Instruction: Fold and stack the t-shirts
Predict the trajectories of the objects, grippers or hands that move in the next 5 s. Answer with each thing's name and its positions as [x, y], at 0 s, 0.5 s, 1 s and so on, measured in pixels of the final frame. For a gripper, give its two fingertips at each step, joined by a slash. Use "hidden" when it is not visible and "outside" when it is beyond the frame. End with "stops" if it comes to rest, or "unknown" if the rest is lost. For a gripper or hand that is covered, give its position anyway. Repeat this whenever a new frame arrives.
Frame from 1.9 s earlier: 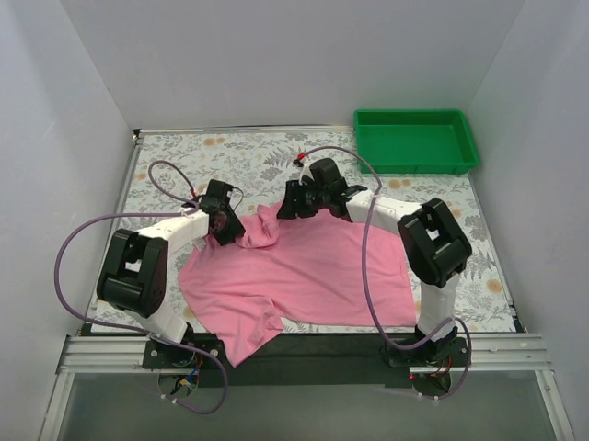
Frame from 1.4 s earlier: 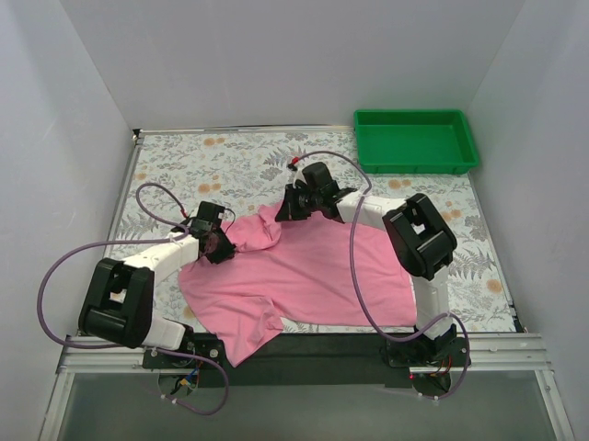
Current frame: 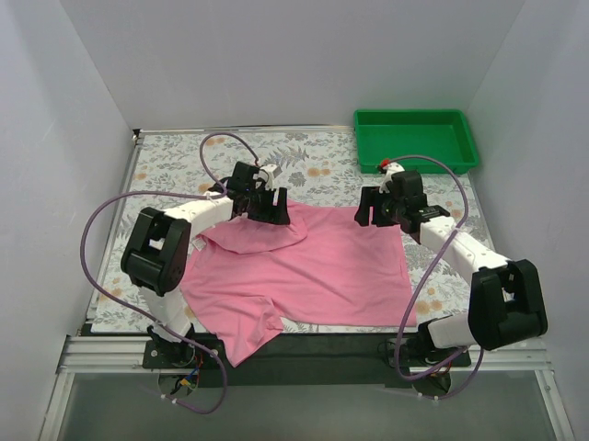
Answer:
pink t-shirt: [296, 272] [296, 272] [296, 272] [294, 268] [290, 261] [289, 254] [290, 249] [292, 247] [295, 224] [281, 151] [266, 166]
robot's left gripper: [273, 219]/[290, 222] [282, 224]/[290, 227] [284, 226]/[287, 227] [274, 195]/[277, 195] [249, 147]/[253, 148] [235, 152]/[238, 152] [232, 140]/[235, 141] [234, 157]/[237, 158] [226, 128]/[229, 128] [146, 27]/[152, 26] [37, 33]/[45, 33]
robot's right gripper: [356, 217]/[375, 215] [369, 219]/[388, 218] [376, 217]/[393, 217] [392, 203]/[408, 204] [385, 208]/[398, 208] [394, 202]/[395, 202] [402, 199]/[404, 199] [402, 201]/[403, 201] [403, 177]/[405, 177] [439, 127]/[441, 126] [476, 139]/[479, 138]

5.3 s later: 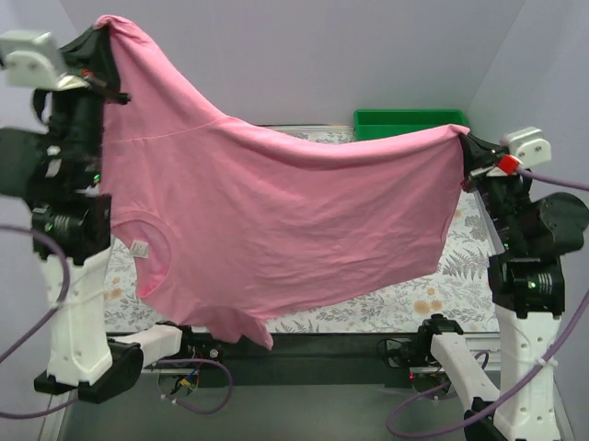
pink t-shirt: [260, 202] [300, 243] [300, 232] [300, 230] [300, 229] [300, 230] [302, 240] [303, 241] [301, 236] [301, 237] [302, 241]
robot's left gripper: [102, 20]/[109, 20] [226, 124]/[229, 124] [220, 137]/[223, 138] [214, 129]/[218, 129] [216, 130]/[219, 130] [215, 135]/[218, 135] [216, 159]/[219, 159] [211, 168]/[214, 167] [199, 145]/[203, 144] [201, 158]/[204, 157] [204, 170]/[207, 169]
robot's right gripper: [461, 131]/[463, 130] [410, 172]/[412, 171] [404, 171]/[405, 171] [402, 160]/[404, 159] [400, 163]/[401, 162] [402, 164]/[403, 164] [407, 174]/[409, 173] [411, 181]/[412, 181] [401, 168]/[403, 167] [398, 167]/[400, 167] [401, 174]/[403, 174]

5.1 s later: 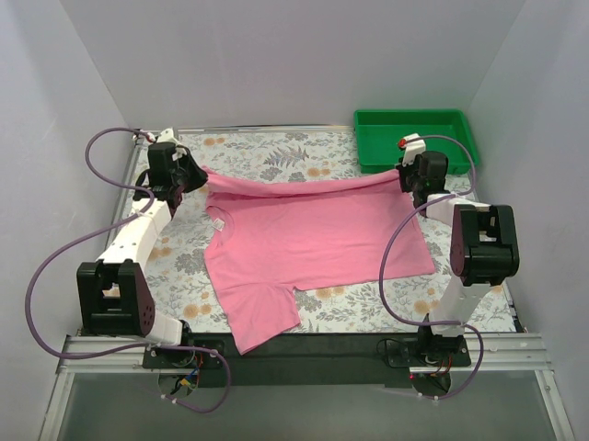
pink t-shirt: [303, 243] [305, 246] [306, 247] [306, 247] [306, 249] [302, 263] stops
robot's left gripper: [204, 174]/[207, 173] [210, 200]/[212, 198] [202, 211]/[222, 198] [223, 247]/[243, 233] [230, 268]/[241, 260] [206, 276]/[222, 263] [203, 245]/[227, 229] [212, 254]/[238, 242] stops
robot's right gripper: [402, 174]/[404, 174] [404, 177]/[406, 176] [408, 180]/[426, 178] [378, 233]/[396, 234] [373, 261]/[391, 262] [380, 271]/[399, 273] [368, 198]/[383, 195] [378, 195]/[391, 193] [385, 191]/[396, 189] [386, 192]/[389, 192] [389, 176]/[390, 176]

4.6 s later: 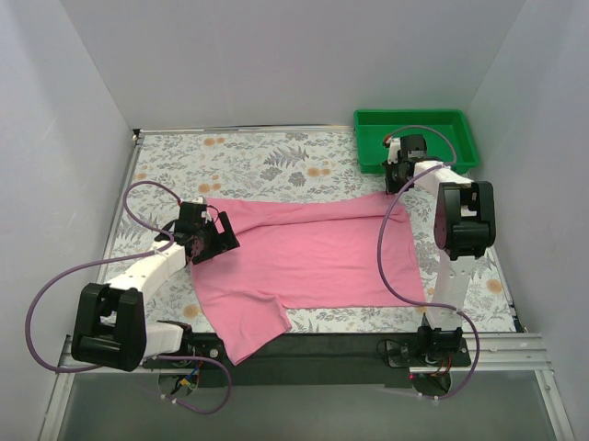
robot's left gripper: [213, 255]/[239, 244] [213, 255]/[239, 244] [213, 255]/[238, 244] [212, 254]/[237, 242] [201, 224]/[224, 208] [205, 209]/[222, 199] [220, 211]/[239, 203] [228, 213]/[236, 210] [230, 212]/[234, 211] [234, 244]/[237, 243] [243, 263]/[254, 256]
robot's right gripper: [387, 192]/[388, 192] [390, 172]/[391, 172] [387, 194]/[388, 193] [384, 242]/[385, 242] [393, 245]/[394, 246] [392, 242]/[393, 243] [392, 241]/[393, 241] [391, 241]/[393, 241] [392, 241]/[393, 242] [401, 235]/[403, 235] [403, 229]/[405, 229]

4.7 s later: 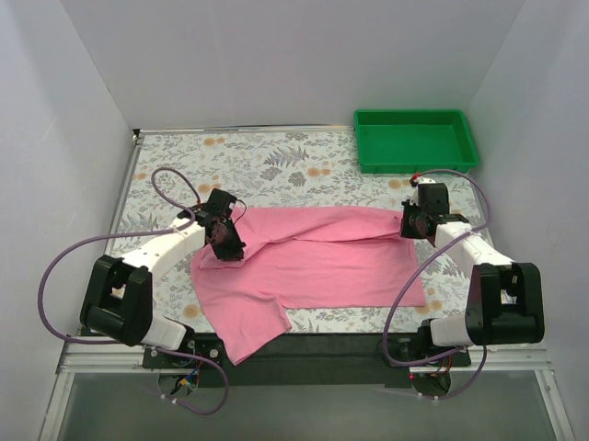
pink t-shirt: [300, 268] [300, 268] [299, 267] [299, 267] [299, 267] [300, 264] [301, 261] [300, 258] stops
robot's left gripper: [240, 259]/[244, 257] [234, 258]/[254, 246] [210, 217]/[229, 203] [202, 212]/[220, 201] [207, 207]/[213, 203] [207, 204]/[210, 202] [196, 205]/[198, 203] [198, 204]/[200, 202] [197, 205]/[200, 202] [187, 207]/[201, 193] [204, 205]/[215, 195]
robot's right gripper: [403, 231]/[404, 231] [402, 228]/[410, 229] [412, 207]/[424, 210] [404, 213]/[415, 217] [405, 215]/[415, 219] [399, 219]/[406, 222] [415, 214]/[416, 215] [411, 202]/[417, 206] [391, 201]/[400, 204] [392, 217]/[402, 219] [400, 192]/[401, 192]

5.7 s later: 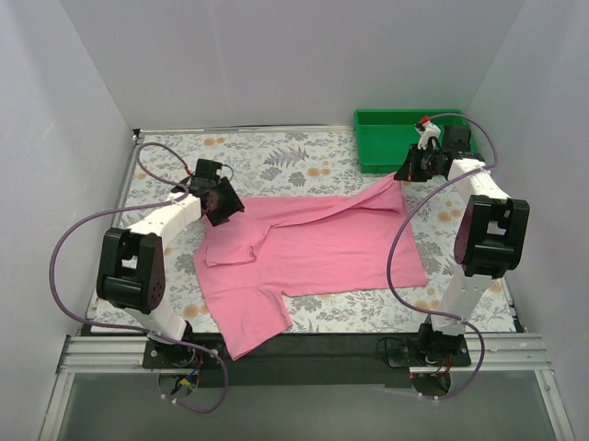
robot's left gripper: [228, 219]/[242, 210] [245, 244]/[260, 240] [254, 243]/[267, 241] [255, 250]/[269, 248] [257, 245]/[272, 243] [254, 245]/[268, 243] [246, 234]/[261, 231] [248, 211]/[265, 205] [217, 233]/[232, 224] [217, 237]/[229, 230] [217, 237]/[229, 229]
robot's right gripper: [394, 177]/[396, 177] [395, 176]/[396, 176] [394, 176]/[396, 176] [393, 186]/[394, 186] [393, 173]/[394, 173] [394, 212]/[395, 212] [396, 221]/[405, 223] [396, 205]/[410, 209] [397, 215]/[407, 221] [395, 222]/[403, 228] [396, 225]/[403, 230]

